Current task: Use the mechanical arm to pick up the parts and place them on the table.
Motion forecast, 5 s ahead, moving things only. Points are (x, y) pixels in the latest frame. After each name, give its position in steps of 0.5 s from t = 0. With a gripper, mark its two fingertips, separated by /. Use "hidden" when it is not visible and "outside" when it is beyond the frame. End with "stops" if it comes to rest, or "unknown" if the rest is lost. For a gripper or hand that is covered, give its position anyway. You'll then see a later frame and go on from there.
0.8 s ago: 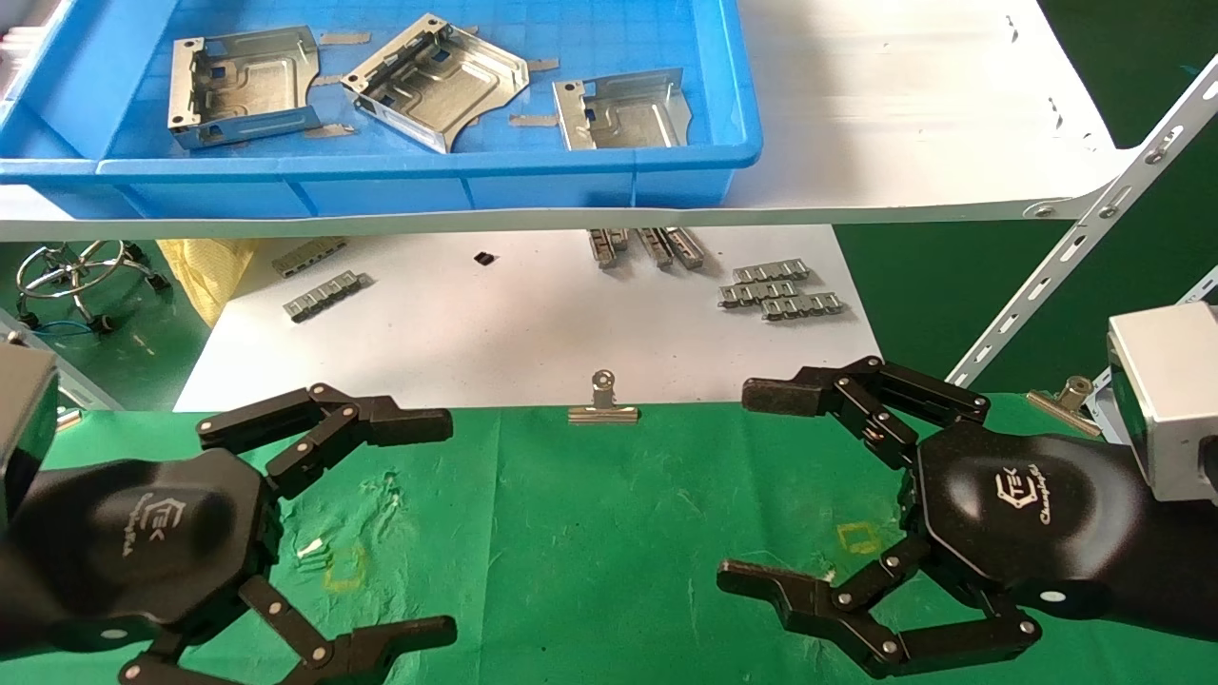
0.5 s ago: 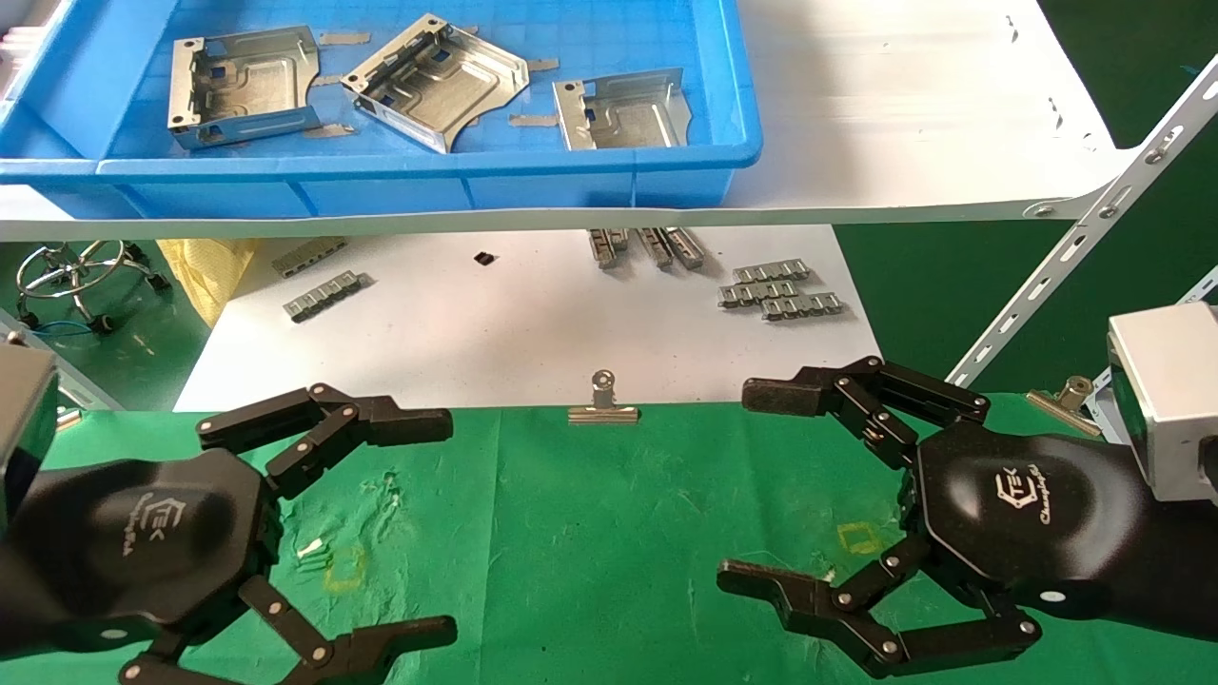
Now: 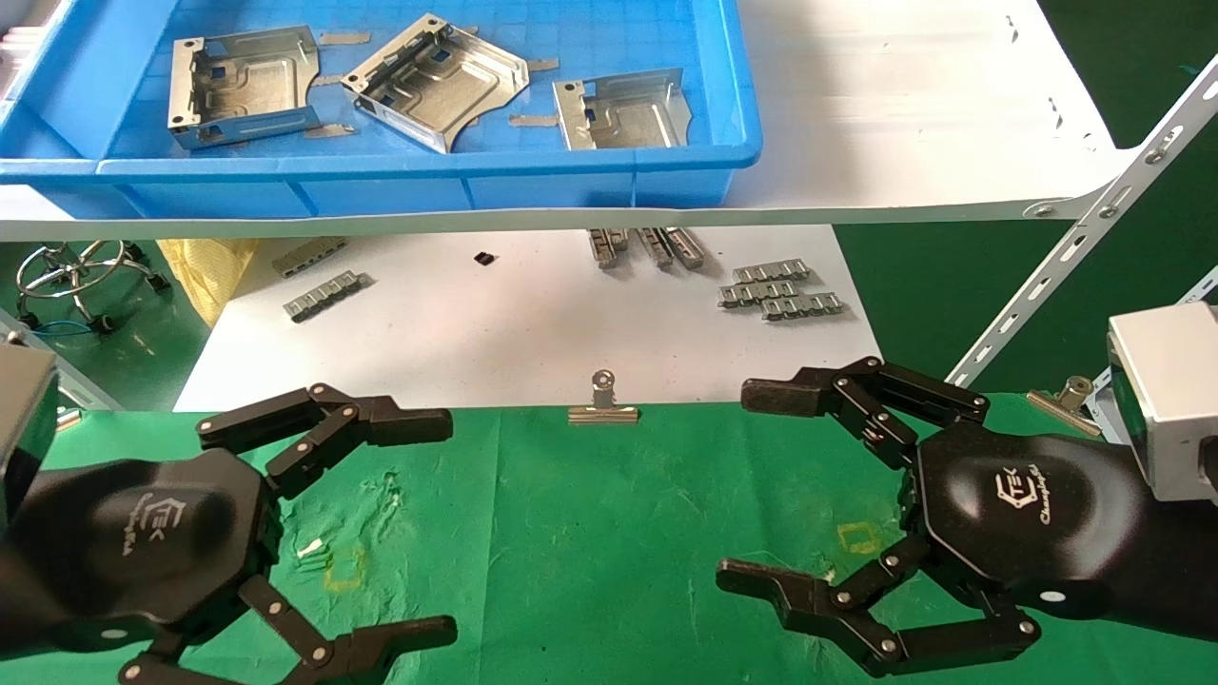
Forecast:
silver metal bracket: (436, 84) (436, 84) (436, 84) (436, 84) (436, 84) (436, 84) (416, 79) (411, 78) (413, 75) (422, 59) (430, 43)
robot's left gripper: (457, 593)/(450, 427) (457, 593)/(450, 427) (457, 593)/(450, 427) (450, 482)/(433, 329) (478, 153)/(429, 59) (490, 73)/(433, 9) (467, 53)/outside (434, 50)/outside (409, 48)/outside (394, 43)/(350, 14) (405, 12)/(389, 2)
robot's right gripper: (795, 550)/(800, 410) (786, 537)/(791, 418) (771, 504)/(775, 440) (766, 479)/(768, 461) stops

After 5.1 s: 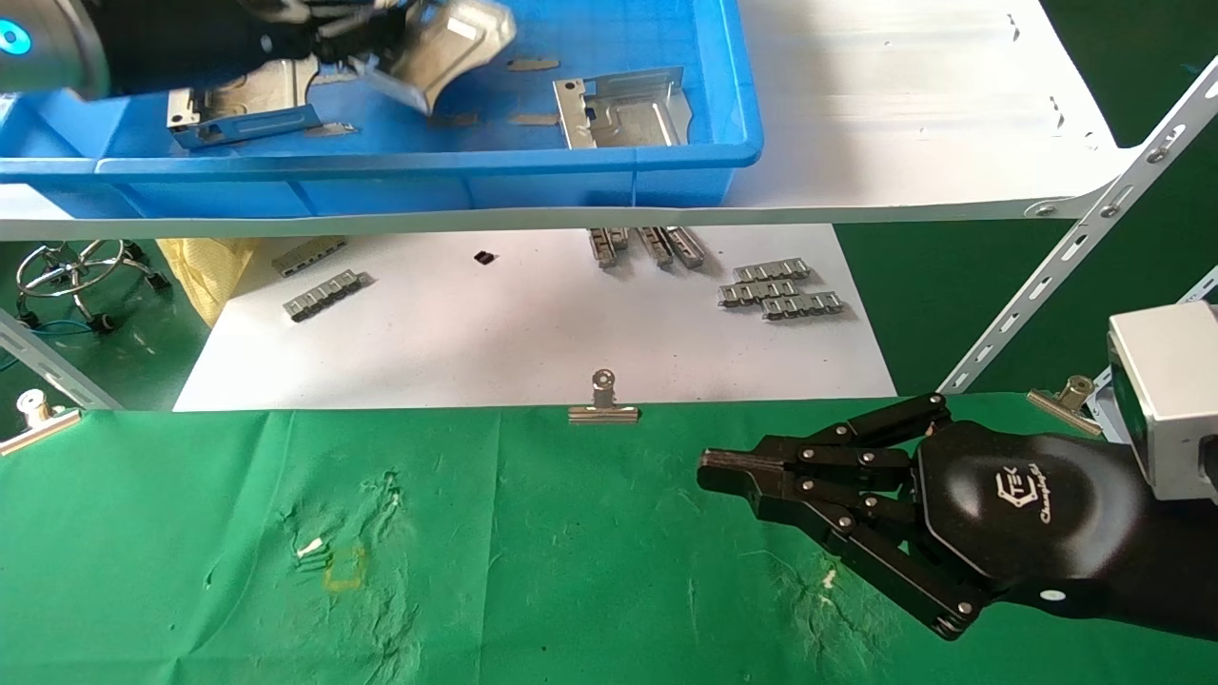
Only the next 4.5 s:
silver metal bracket: (432, 40) (411, 188) (390, 337) (360, 523) (329, 554) (340, 557) stops
robot's left gripper: outside outside (423, 130)/(418, 112) (381, 411)/(381, 395) (354, 488)/(355, 475) (361, 494)/(362, 476) (364, 461)/(355, 421) (371, 469)/(354, 401) (404, 458)/(381, 377) (429, 456)/(405, 363)
robot's right gripper: (766, 473)/(767, 466) (766, 476)/(767, 463) (769, 498)/(773, 444) (784, 533)/(789, 420) (795, 549)/(799, 411) stops

